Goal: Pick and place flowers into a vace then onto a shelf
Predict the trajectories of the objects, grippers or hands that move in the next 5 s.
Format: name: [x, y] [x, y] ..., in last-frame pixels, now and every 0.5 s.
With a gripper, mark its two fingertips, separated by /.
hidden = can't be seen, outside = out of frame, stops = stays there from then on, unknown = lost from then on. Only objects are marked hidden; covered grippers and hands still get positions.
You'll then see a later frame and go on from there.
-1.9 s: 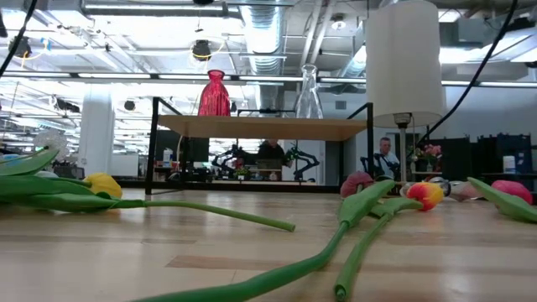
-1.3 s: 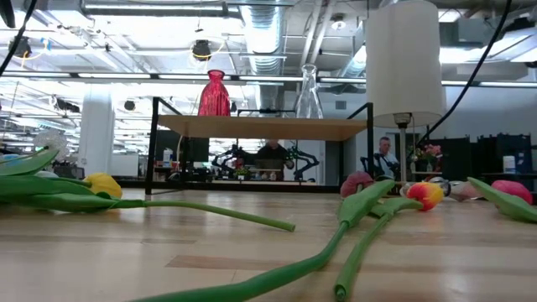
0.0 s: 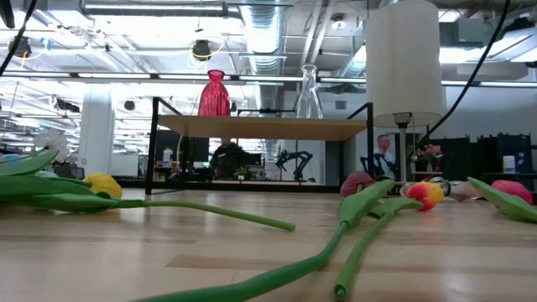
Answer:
purple flower sprig: hidden hidden hidden [215, 17] [209, 17] [207, 17] [209, 19] [214, 20] [216, 21] [213, 26] [222, 31]
robot's left gripper: outside outside outside outside outside outside outside outside [219, 1]/[219, 1] [213, 16]/[213, 16] [223, 35]/[223, 35]
robot's right gripper: outside outside outside outside [353, 18]/[353, 19] outside outside outside stops

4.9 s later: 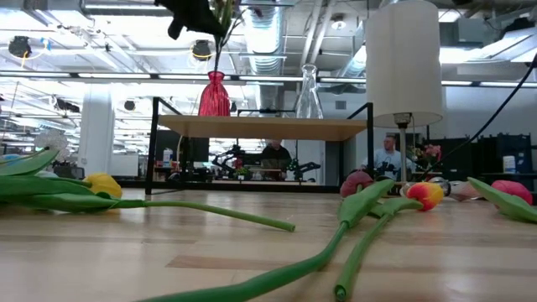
purple flower sprig: [222, 30] [225, 35] [225, 35] [224, 35] [224, 39] [225, 44] stops
robot's left gripper: [224, 33]/[224, 33] [218, 44]/[218, 43] [218, 42]/[219, 41] [217, 43]/[221, 40] [207, 45]/[214, 39] [185, 34]/[191, 26] [162, 15]/[167, 2] outside outside outside outside

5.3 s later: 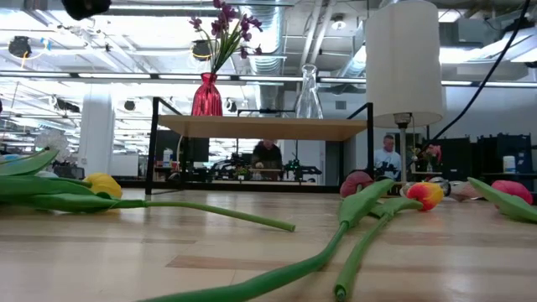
red tulip: [512, 201] [512, 201] [512, 201] [512, 201] [494, 203] [465, 174] [413, 75] hidden hidden hidden hidden
orange-yellow tulip: [385, 219] [385, 219] [385, 219] [385, 219] [385, 219] [394, 223] [400, 226] stops
robot's left gripper: [109, 2]/outside [95, 32]/[88, 11] [98, 32]/[92, 12] [99, 32]/[93, 11] [99, 31]/[93, 11] [99, 31]/[93, 11] [100, 20]/outside outside outside outside outside
robot's right gripper: outside outside [535, 187]/outside outside outside [507, 200]/[508, 200] [486, 88]/[487, 88] outside outside outside outside

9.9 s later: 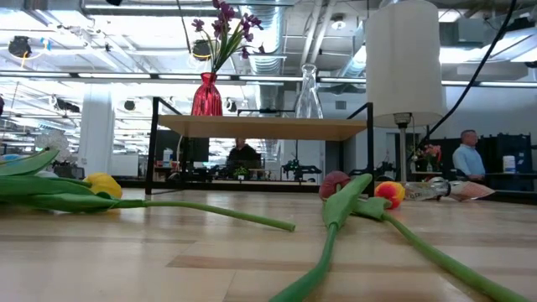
red tulip: [182, 18] [196, 21] [196, 20] [196, 27] [201, 32] [203, 34] [205, 36] stops
robot's left gripper: outside outside [194, 12]/[194, 12] [195, 28]/[195, 28] [198, 40]/[198, 40] [200, 41]/[200, 41] [197, 45]/[203, 41] [182, 40]/[190, 33] outside outside outside

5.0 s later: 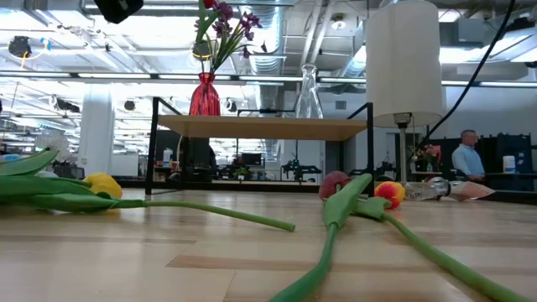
red tulip: [203, 39] [202, 41] [202, 43] [203, 45] [204, 48] stops
dark mauve tulip: [332, 228] [332, 228] [332, 228] [332, 228] [331, 228] [330, 227] [322, 226] [322, 226] [322, 226] [321, 228] [352, 190]
robot's left gripper: outside outside [122, 5]/outside [121, 10]/outside [121, 12]/outside [119, 17]/outside [119, 17]/outside [121, 18]/outside [121, 18]/outside [126, 21]/outside [139, 27]/[136, 8]
robot's right gripper: outside [426, 65]/[448, 77] [385, 124]/[412, 131] [360, 188]/[386, 194] [345, 184]/[371, 190] [329, 184]/[353, 190] [312, 184]/[336, 190] [316, 191]/[340, 197] [299, 204]/[343, 216] [309, 202]/[312, 202] [290, 137]/[291, 137]

